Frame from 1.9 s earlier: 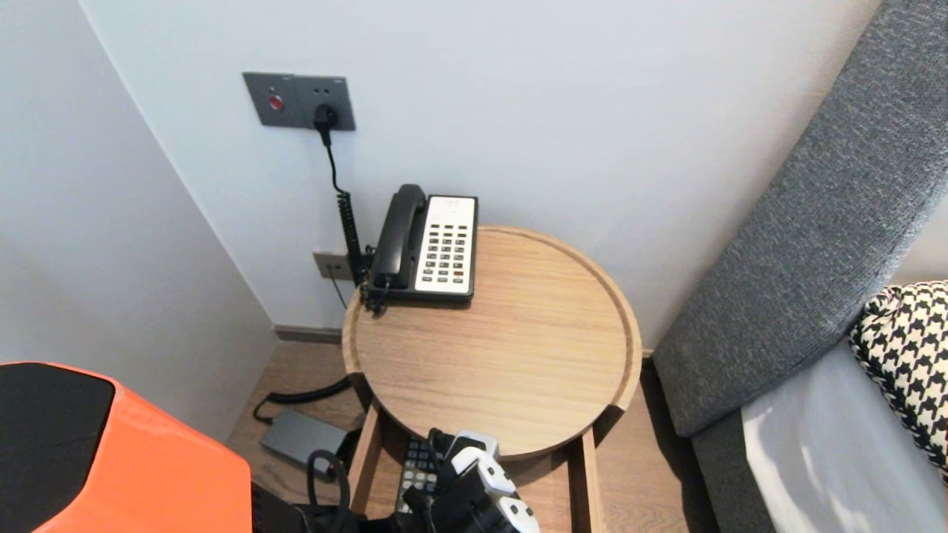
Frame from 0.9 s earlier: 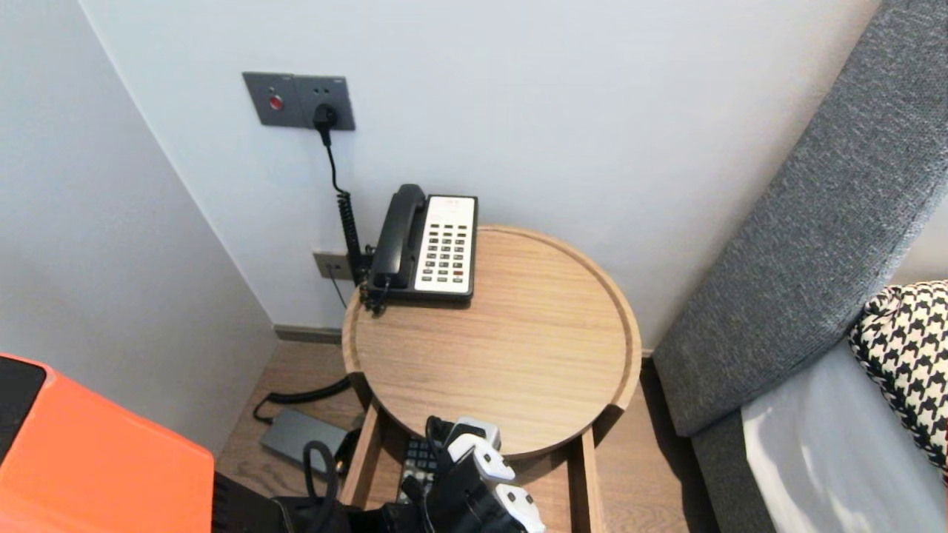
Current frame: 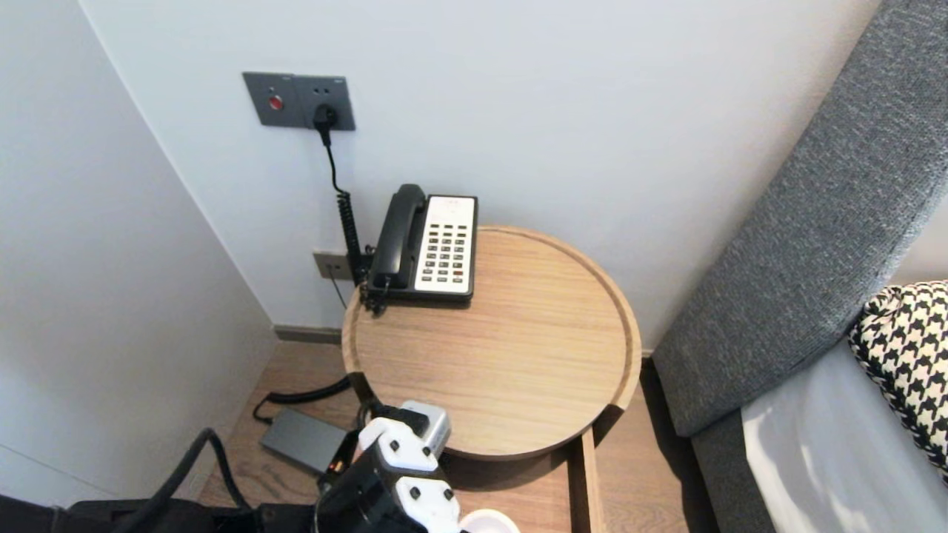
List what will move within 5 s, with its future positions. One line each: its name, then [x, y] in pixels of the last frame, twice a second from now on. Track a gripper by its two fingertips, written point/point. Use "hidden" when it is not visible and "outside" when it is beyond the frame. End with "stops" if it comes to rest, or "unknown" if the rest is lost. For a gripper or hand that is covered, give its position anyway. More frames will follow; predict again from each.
curved wooden drawer: [471, 521] [471, 521] [471, 521] [471, 521] [471, 521] [471, 521] [471, 521] [471, 521] [473, 515] [474, 508] [476, 496]
black remote control: hidden [416, 502] [416, 502] [416, 502] [416, 502] [416, 502] [416, 502] [416, 501] [418, 492] [420, 482] [424, 462]
white round cup: [486, 532] [486, 532] [486, 532] [486, 532] [486, 532] [486, 532] [486, 532] [486, 531] [487, 523] [489, 516] [491, 493]
robot's left gripper: [414, 506]/outside [405, 520]/outside [407, 468]/[409, 469] [385, 442]/[387, 442] [302, 511]/[303, 512] outside outside outside outside outside outside

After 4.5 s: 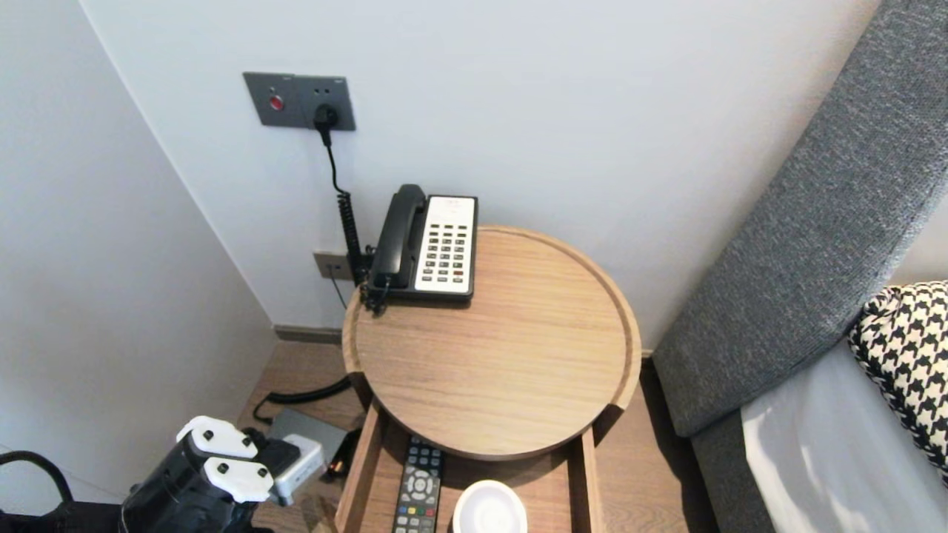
curved wooden drawer: [474, 508] [476, 495] [478, 483] [481, 469] [483, 459] [484, 449] stops
black remote control: [421, 481] [424, 461] [427, 440] [431, 416] hidden hidden hidden hidden hidden hidden hidden
white round cup: [489, 515] [491, 491] [494, 467] [496, 441] hidden hidden hidden hidden hidden hidden hidden
robot's left gripper: outside outside outside [391, 498]/[392, 498] [395, 480]/[397, 480] [402, 465]/[404, 465] [404, 461]/[405, 461] [398, 466]/[399, 466] [304, 505]/[306, 505] [173, 480]/[175, 480] [51, 526]/[53, 526]

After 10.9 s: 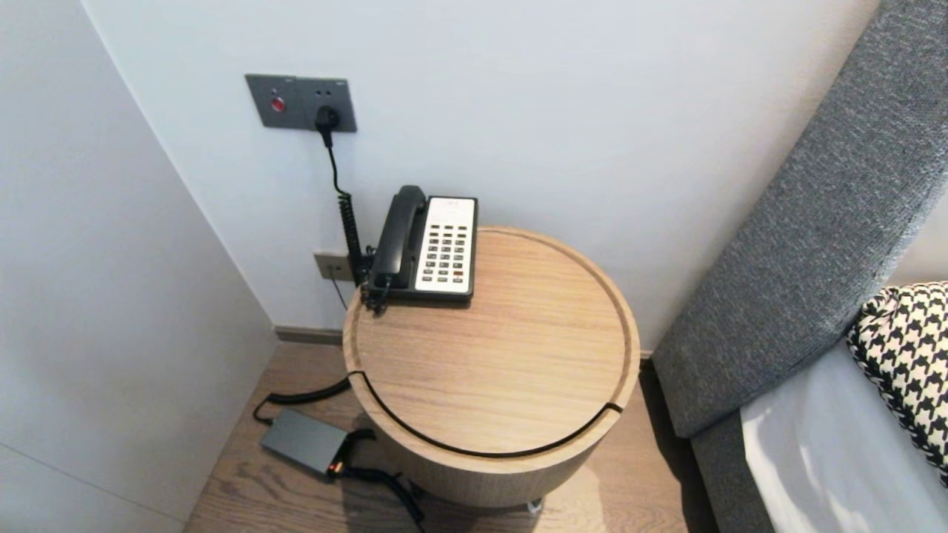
robot's right gripper: outside outside [782, 259]/[785, 260] [629, 363]/[632, 363] [605, 396]/[607, 396] [590, 404]/[593, 404] [585, 416]/[588, 416] [590, 442]/[593, 441] [586, 441]/[588, 441] [575, 431]/[577, 430] [573, 445]/[576, 445]

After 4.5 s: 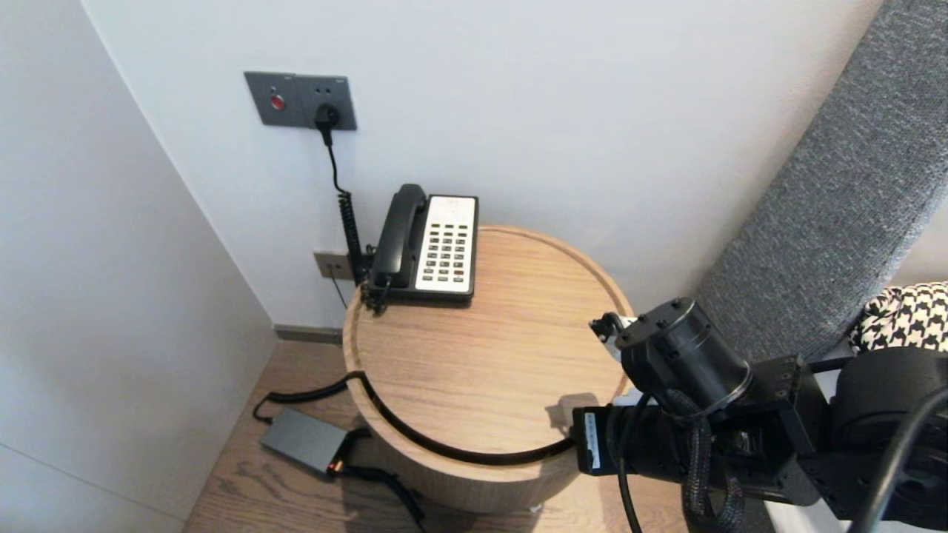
curved wooden drawer: [484, 449] [483, 457] [480, 475] [476, 496] [473, 509] [471, 518] stops
black remote control: hidden hidden [431, 428] [424, 464] [420, 484] [417, 498] stops
white round cup: hidden hidden [496, 452] [492, 495] [490, 517] [488, 529] stops
robot's right gripper: [574, 431]/[577, 431] [573, 446]/[576, 446] [581, 483]/[584, 482] [586, 524]/[589, 523] outside outside outside [561, 489]/[564, 488] [555, 495]/[559, 495] [523, 509]/[531, 508] [479, 512]/[544, 501]

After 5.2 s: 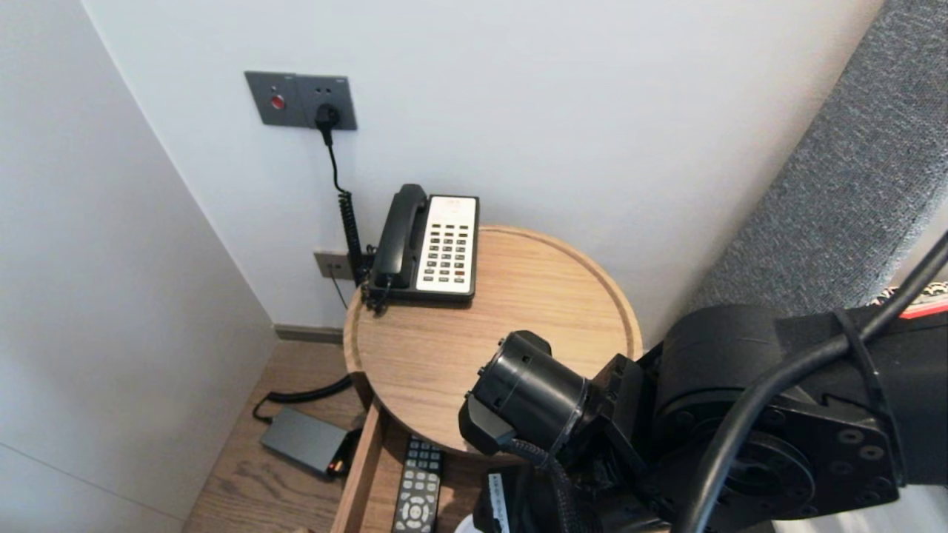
robot's right gripper: [480, 521]/[555, 506] [464, 526]/[551, 507] outside/[550, 507] outside/[539, 517] outside/[540, 519] outside/[531, 514] outside/[533, 518] outside/[527, 521] outside/[527, 521] outside/[526, 527] outside

